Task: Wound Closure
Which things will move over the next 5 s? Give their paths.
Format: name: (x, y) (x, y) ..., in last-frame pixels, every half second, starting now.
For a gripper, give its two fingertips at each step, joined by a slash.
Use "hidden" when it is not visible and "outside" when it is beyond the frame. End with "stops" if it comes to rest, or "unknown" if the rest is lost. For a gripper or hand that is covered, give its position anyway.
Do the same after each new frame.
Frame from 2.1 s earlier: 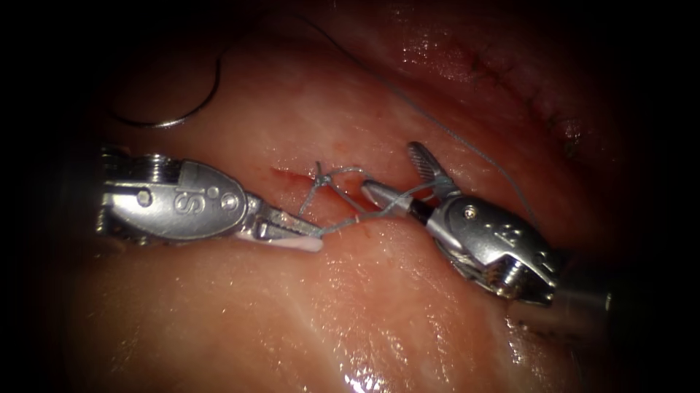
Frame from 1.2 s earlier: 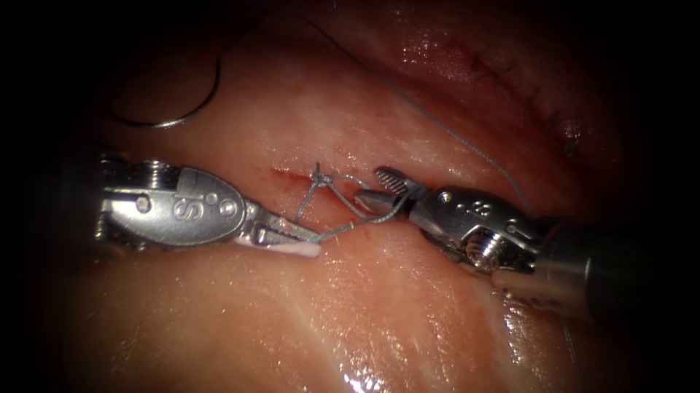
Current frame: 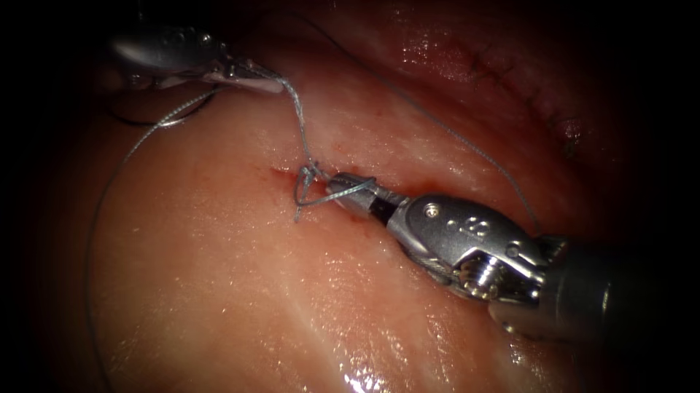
long blue suture thread: (304, 164) (321, 160) (337, 159) (347, 160) (346, 164) (348, 169) (346, 171) (338, 171) (331, 170) (325, 169) (323, 169)
short blue suture tail: (335, 180) (312, 214) (287, 226) (262, 225) (257, 240) (258, 261) (275, 269) (301, 270) (318, 272) stops
right gripper: (331, 176)/(327, 184) (312, 212)/(307, 220) (284, 232)/(280, 241) (254, 242)/(251, 252) (248, 262)/(244, 272) (249, 286)/(246, 297) (276, 277)/(264, 306) (317, 249)/(293, 307) (346, 194)/(311, 266) (345, 111)/(303, 171) (318, 92)/(270, 144)

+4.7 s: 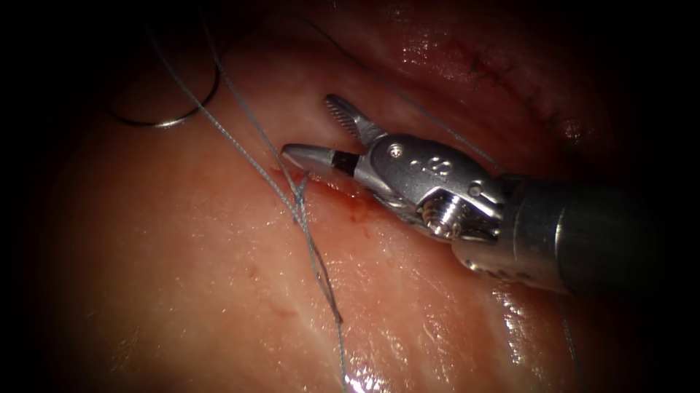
long blue suture thread: (323, 169) (323, 169) (323, 169) (323, 169) (323, 169) (321, 169) (319, 169) (313, 173) (300, 177) (297, 178) (302, 171)
short blue suture tail: (322, 275) (322, 275) (322, 275) (322, 275) (322, 275) (322, 275) (322, 275) (322, 275) (308, 275) stops
right gripper: (328, 97)/(282, 150) (311, 89)/(263, 141) (294, 89)/(246, 141) (278, 96)/(231, 146) (261, 103)/(215, 152) (249, 114)/(221, 145) (238, 125)/(226, 139) (265, 105)/(226, 150) (397, 111)/(345, 166) (416, 122)/(364, 179) (407, 132)/(357, 188)

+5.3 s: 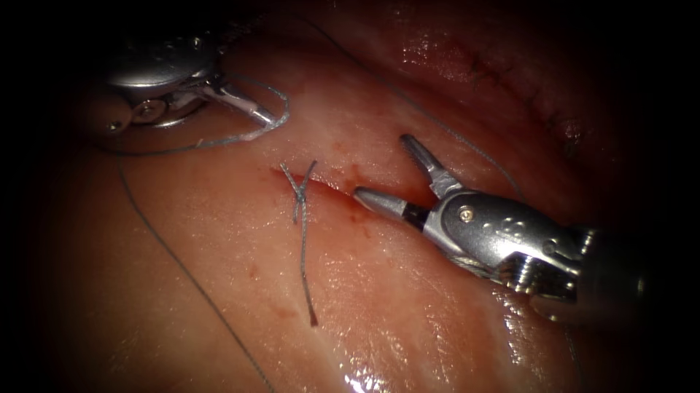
curved suture needle: (173, 105) (171, 104) (161, 97) (151, 82) stops
long blue suture thread: (306, 165) (309, 164) (303, 153) (297, 151) stops
short blue suture tail: (305, 275) (305, 275) (305, 275) (305, 275) (305, 275) (305, 275) (306, 276) (308, 277) (295, 274) (276, 252) (270, 234)
left gripper: (258, 24)/(273, 123) (270, 45)/(283, 141) (208, 23)/(226, 100) (140, 27)/(152, 74) (203, 101)/(206, 189) (294, 222)/(287, 311) (328, 277)/(322, 331) (335, 289)/(331, 312) (319, 288)/(317, 299) (294, 256)/(292, 268) (284, 230)/(282, 243)
right gripper: (404, 136)/(354, 192) (399, 142)/(351, 199) (397, 146)/(350, 203) (395, 147)/(347, 205) (408, 146)/(359, 205) (425, 146)/(376, 205) (428, 150)/(380, 208) (425, 153)/(376, 212) (423, 156)/(375, 215) (382, 178)/(342, 240) (323, 180)/(293, 245)

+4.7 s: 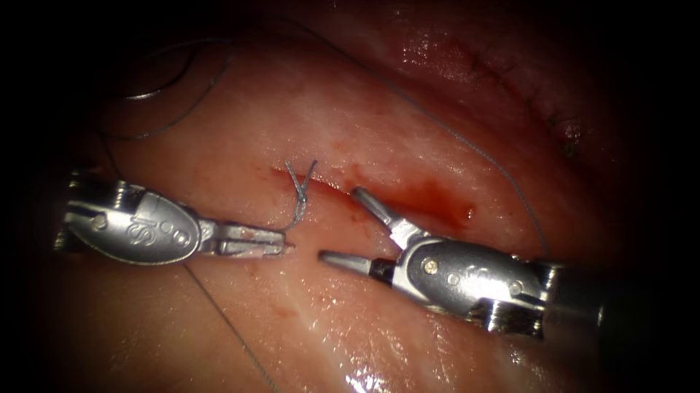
left gripper: (285, 237)/(283, 250) (283, 225)/(281, 239) (279, 221)/(277, 234) (274, 226)/(272, 239) (223, 229)/(222, 246) (141, 231)/(143, 253) (73, 231)/(77, 264) (80, 212)/(88, 283) (165, 154)/(170, 269) (239, 147)/(249, 254) (256, 151)/(254, 242)
right gripper: (354, 191)/(319, 257) (302, 173)/(276, 238) (258, 166)/(241, 220) (228, 178)/(220, 202) (251, 174)/(238, 201) (310, 161)/(282, 212) (356, 151)/(317, 221) (353, 153)/(314, 223) (350, 156)/(312, 226) (351, 157)/(313, 228) (376, 135)/(337, 208)

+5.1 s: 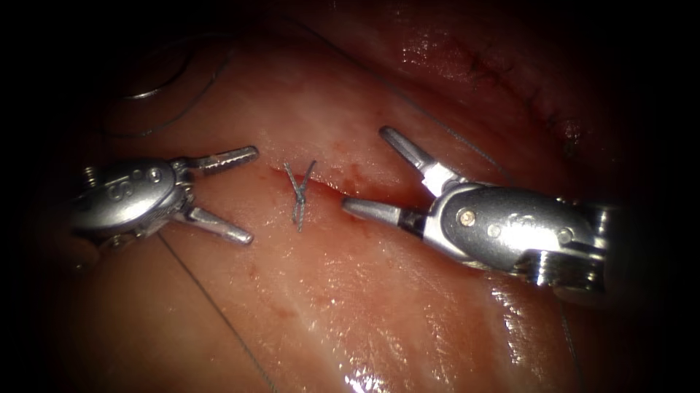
curved suture needle: (151, 82) (151, 82) (151, 82) (151, 82) (151, 85) (167, 90) (203, 116) (232, 123) (246, 122) (255, 125) (259, 135)
long blue suture thread: (297, 151) (297, 151) (297, 151) (297, 151) (297, 151) (300, 151) (315, 148) (329, 143) (340, 138) (349, 136) (355, 138)
left gripper: (257, 152)/(252, 240) (148, 102)/(156, 195) (177, 92)/(180, 124) (187, 88)/(187, 95) (177, 100)/(175, 107) (180, 103)/(177, 111) (217, 132)/(214, 143) (247, 143)/(246, 154) (264, 142)/(263, 156) (279, 145)/(278, 163) (287, 155)/(285, 177)
right gripper: (383, 130)/(343, 203) (378, 146)/(350, 217) (375, 155)/(348, 226) (372, 161)/(344, 232) (366, 164)/(338, 237) (364, 168)/(335, 241) (364, 166)/(336, 239) (366, 159)/(338, 233) (354, 144)/(326, 211) (332, 123)/(304, 179) (317, 110)/(292, 156)

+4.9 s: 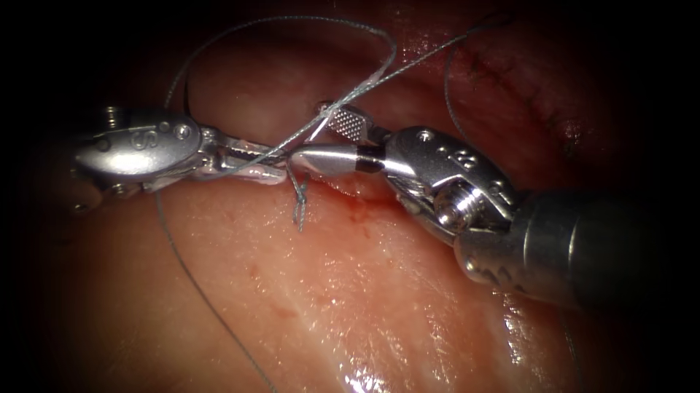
curved suture needle: (260, 135) (255, 135) (267, 145) (305, 174) (343, 202) (368, 220) (372, 223) (371, 227) (362, 231) (354, 235) (352, 236)
long blue suture thread: (354, 138) (358, 138) (365, 145) (377, 162) (390, 179) (397, 191) (399, 195) (398, 196) (393, 196) stops
left gripper: (287, 156)/(284, 178) (289, 151)/(287, 171) (283, 144)/(281, 162) (265, 135)/(262, 148) (246, 126)/(243, 135) (217, 123)/(213, 130) (170, 131)/(167, 137) (141, 140)/(138, 147) (138, 153)/(135, 161) (135, 166)/(133, 174) (160, 176)/(157, 186)
right gripper: (319, 106)/(292, 157) (306, 124)/(293, 151) (318, 145)/(312, 157) (365, 168)/(361, 181) (412, 192)/(409, 205) (443, 208)/(439, 221) (448, 211)/(444, 225) (448, 215)/(443, 229) (440, 219)/(436, 234) (432, 223)/(428, 239) (430, 223)/(426, 240)

